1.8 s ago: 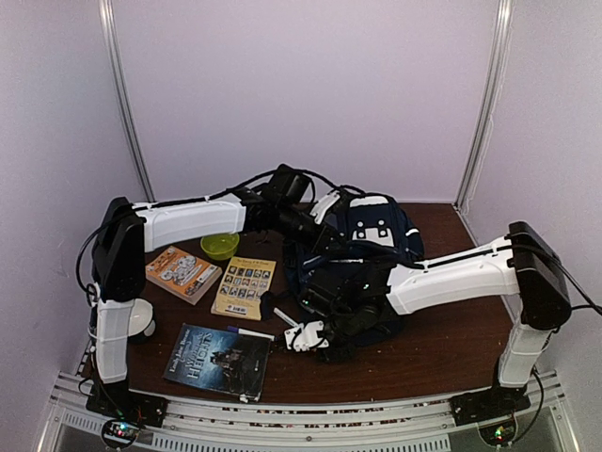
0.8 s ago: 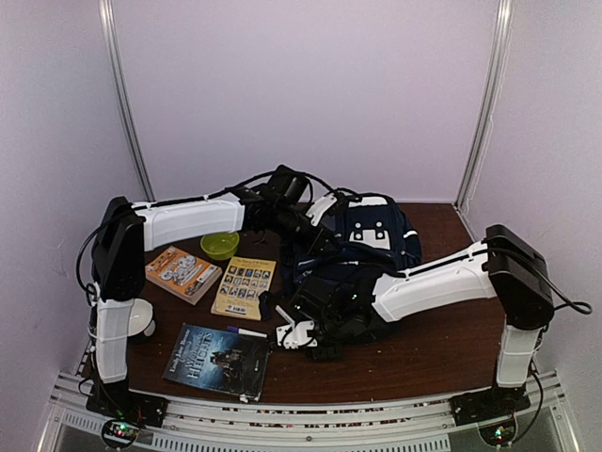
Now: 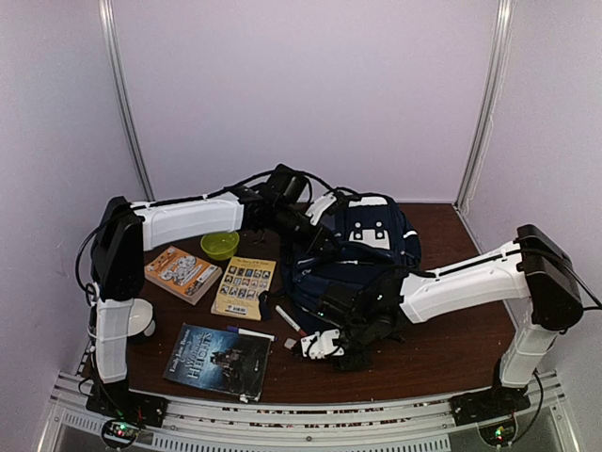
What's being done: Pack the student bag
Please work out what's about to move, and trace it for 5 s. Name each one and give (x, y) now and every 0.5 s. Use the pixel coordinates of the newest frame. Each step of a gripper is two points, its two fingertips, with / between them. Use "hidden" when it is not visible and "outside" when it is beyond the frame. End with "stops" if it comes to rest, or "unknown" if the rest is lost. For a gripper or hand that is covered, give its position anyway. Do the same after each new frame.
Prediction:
pink highlighter: (305, 349) (307, 352) (303, 354) (332, 358) (362, 362) stops
robot's right gripper: (334, 366)/(331, 352) (314, 362)/(312, 342) (309, 361)/(308, 347) (333, 358)/(333, 349) (378, 371)/(375, 356) (361, 369)/(358, 354) (363, 365)/(362, 356) (355, 303)/(355, 294) (366, 349)/(362, 333) (367, 369)/(364, 355) (364, 368)/(363, 356)

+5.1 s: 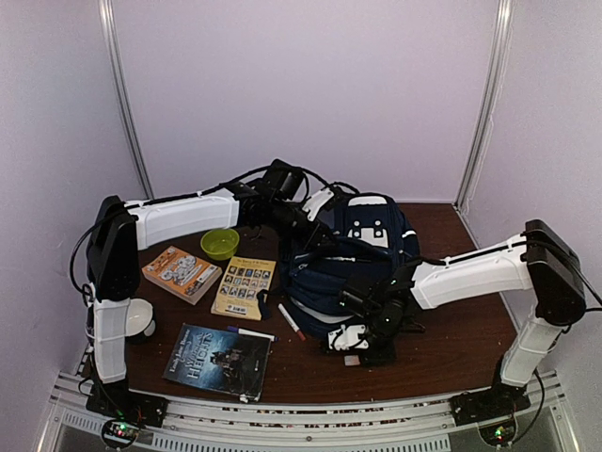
pink highlighter: (366, 360) (363, 313) (361, 269) hidden hidden (338, 261) hidden hidden (335, 263) (330, 262) (328, 262)
robot's left gripper: (335, 244)/(337, 245) (335, 244)/(337, 245) (335, 244)/(337, 246) (334, 242)/(336, 244) (334, 241)/(336, 243) (334, 242)/(336, 243) (333, 243)/(335, 244) (330, 247)/(330, 247) (327, 247)/(328, 248) (323, 245)/(323, 246) (322, 245)/(322, 246)
robot's right gripper: (363, 366)/(362, 357) (364, 347)/(363, 338) (357, 273)/(358, 264) (345, 264)/(345, 256) (341, 270)/(341, 255) (349, 269)/(351, 253) (321, 331)/(321, 322) (307, 347)/(307, 337) (298, 345)/(299, 334) (288, 338)/(290, 328) (291, 336)/(293, 328)

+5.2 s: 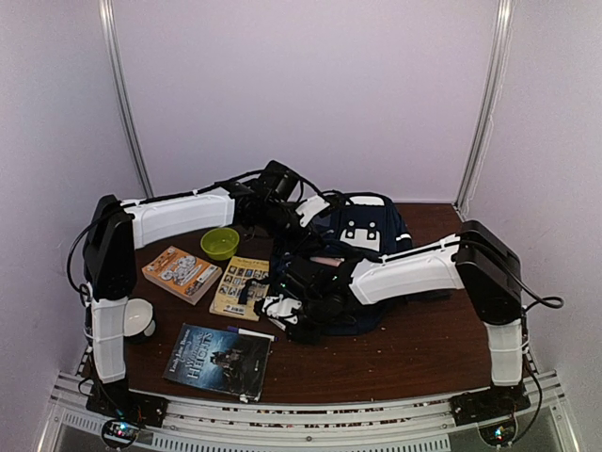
white marker with red cap: (281, 325) (281, 326) (281, 326) (281, 326) (283, 326) (314, 332) (342, 340) (350, 343) (350, 346) (350, 343) (339, 294)
robot's right gripper: (292, 336)/(294, 329) (323, 336)/(324, 330) (323, 338)/(324, 330) (298, 340)/(300, 329) (293, 335)/(295, 328) (322, 334)/(322, 331) (368, 345)/(368, 339) (354, 348)/(354, 337) (350, 349)/(350, 343) (352, 347)/(352, 344) (341, 295)/(341, 292)

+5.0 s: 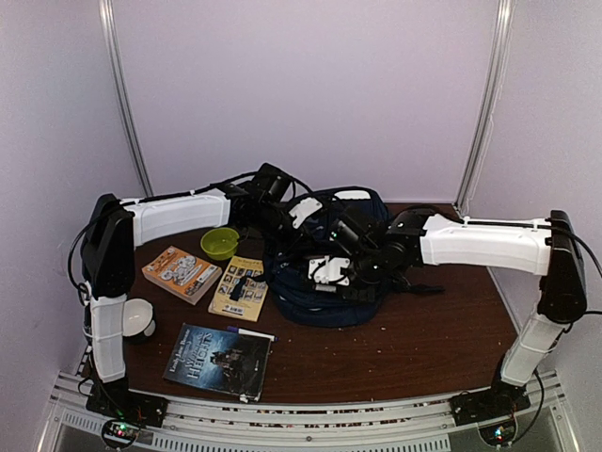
white marker with red cap: (338, 290) hidden hidden hidden (327, 261) stops
robot's right gripper: (340, 290)/(341, 288) (331, 266)/(331, 264) (328, 265)/(329, 252) (335, 270)/(337, 255) (302, 322)/(303, 313) (280, 342)/(281, 332) (278, 344)/(279, 332) (276, 345)/(277, 332) (274, 341)/(274, 335) (311, 339)/(311, 335) (313, 339)/(313, 330)

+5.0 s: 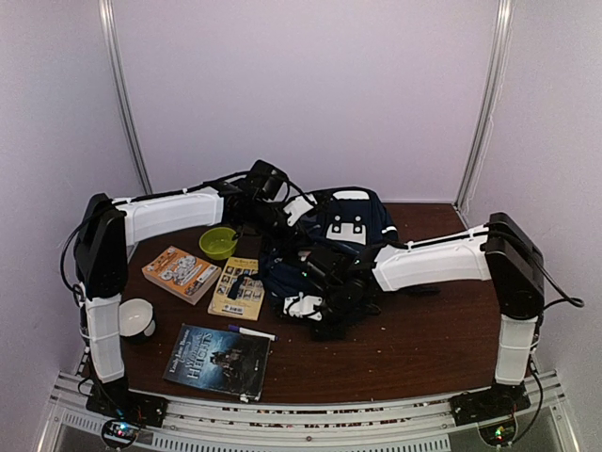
white marker with purple cap: (251, 333) (251, 333) (252, 332) (273, 334) (337, 345) (341, 346) (341, 346) (342, 349) (342, 349) (342, 335) (325, 270)
robot's right gripper: (313, 339)/(313, 330) (282, 341)/(283, 329) (273, 341)/(273, 333) (297, 337)/(298, 335) (364, 347)/(363, 343) (340, 343)/(340, 332) (337, 352)/(337, 341) (342, 351)/(342, 348) (341, 351)/(341, 349) (341, 337)/(341, 335) (327, 269)/(327, 266)

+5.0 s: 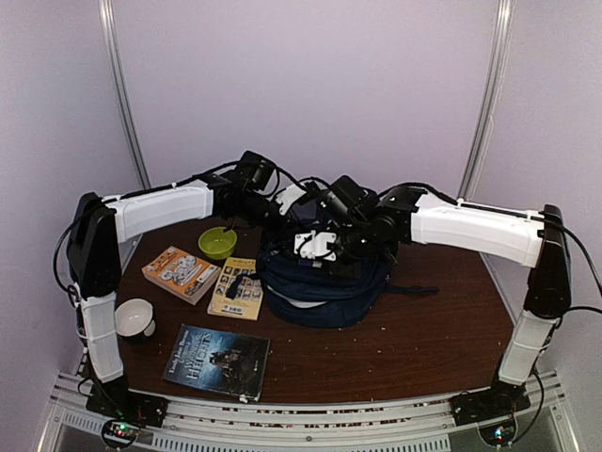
navy blue backpack: (326, 255) (326, 255) (326, 255) (332, 259) (344, 267) stops
robot's left gripper: (307, 234)/(307, 235) (307, 231)/(307, 232) (307, 232)/(307, 232) (319, 247)/(319, 247) (342, 270)/(348, 282) (284, 277)/(292, 287) (290, 293)/(298, 302) (293, 303)/(300, 311) (297, 305)/(301, 310) (304, 308)/(304, 308) (320, 307)/(320, 307)
robot's right gripper: (326, 265)/(326, 263) (317, 254)/(317, 252) (324, 263)/(325, 250) (357, 282)/(359, 267) (394, 306)/(395, 290) (364, 302)/(366, 291) (353, 298)/(356, 287) (359, 289)/(362, 278) (382, 263)/(387, 255) (377, 286)/(382, 279) (376, 288)/(381, 281)

